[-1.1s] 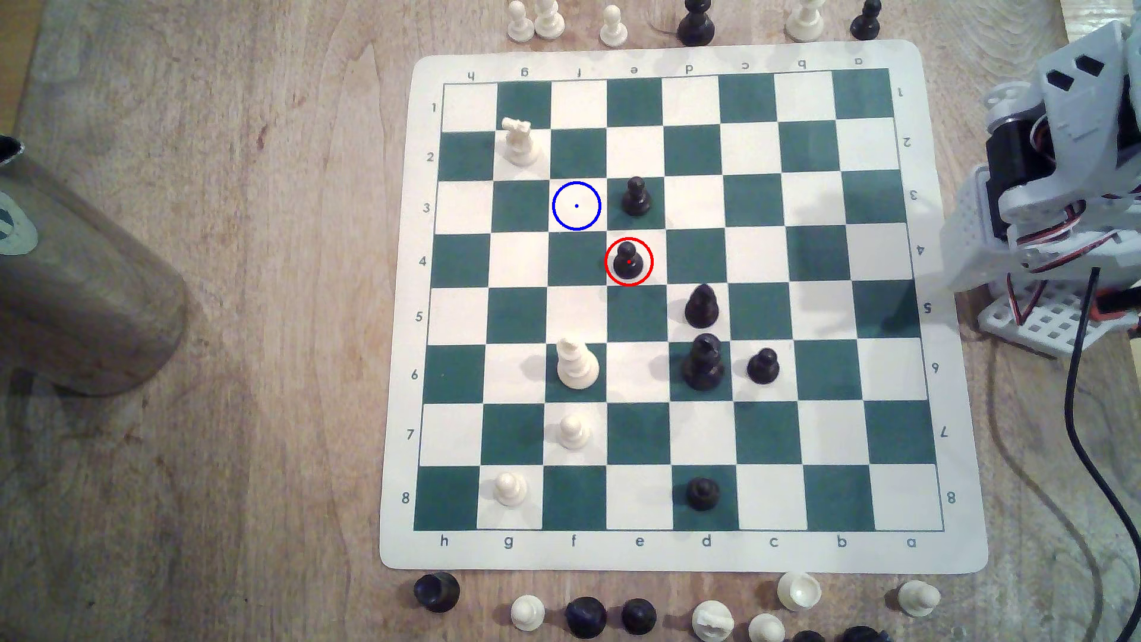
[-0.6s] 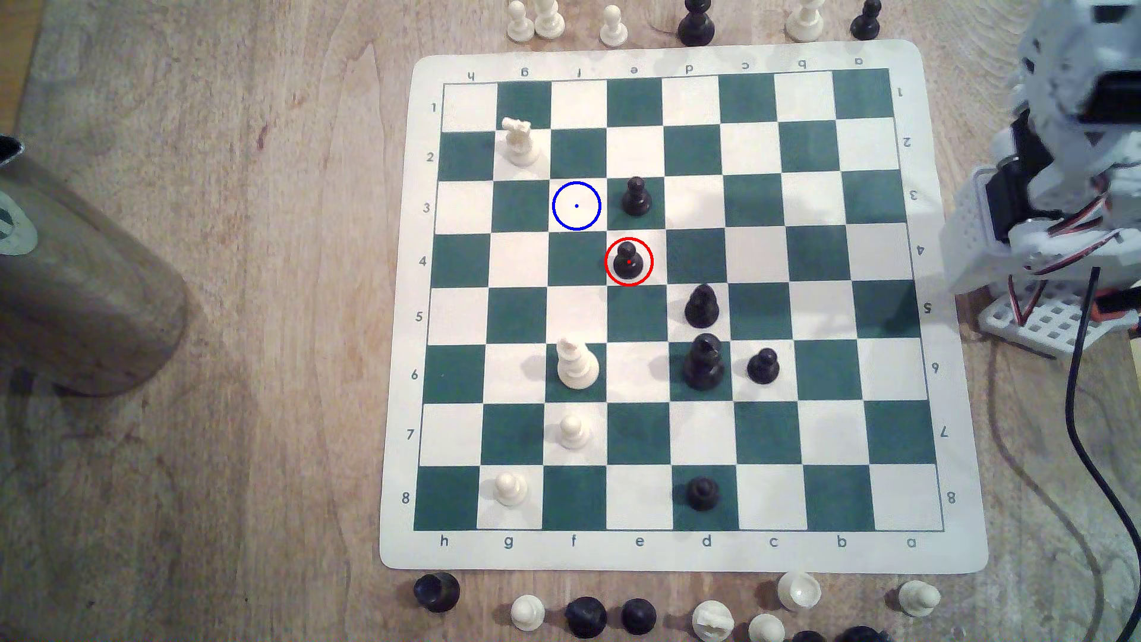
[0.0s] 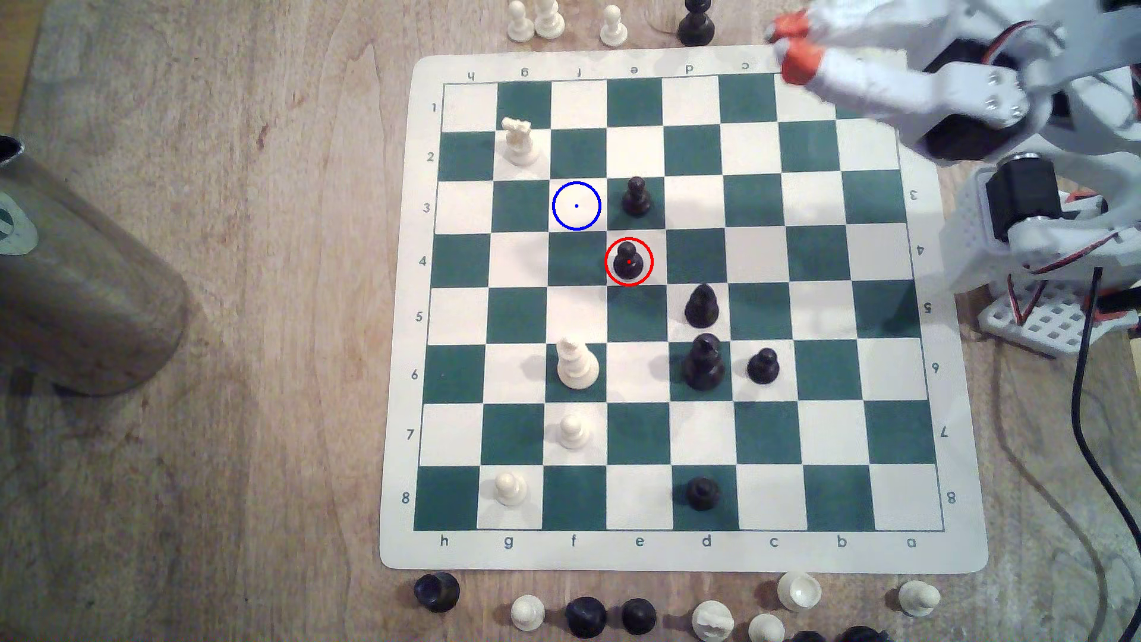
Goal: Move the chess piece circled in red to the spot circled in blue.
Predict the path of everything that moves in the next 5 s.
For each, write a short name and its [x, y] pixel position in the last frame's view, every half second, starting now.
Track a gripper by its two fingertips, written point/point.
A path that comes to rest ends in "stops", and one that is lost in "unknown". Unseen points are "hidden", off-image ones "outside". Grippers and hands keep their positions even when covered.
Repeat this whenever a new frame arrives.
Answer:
black chess pawn: [628, 260] [628, 260] [628, 260] [628, 260] [628, 260] [628, 260] [628, 260] [628, 260] [636, 257] [606, 205] [581, 194]
gripper: [770, 84]/[770, 83] [755, 159]/[754, 153] [710, 219]/[708, 204] [655, 222]/[656, 188] [635, 257]/[637, 226] [635, 277]/[637, 240] [615, 280]/[617, 252] [612, 279]/[613, 263] [626, 275]/[626, 266] [594, 201]/[596, 191] [559, 217]/[561, 208]

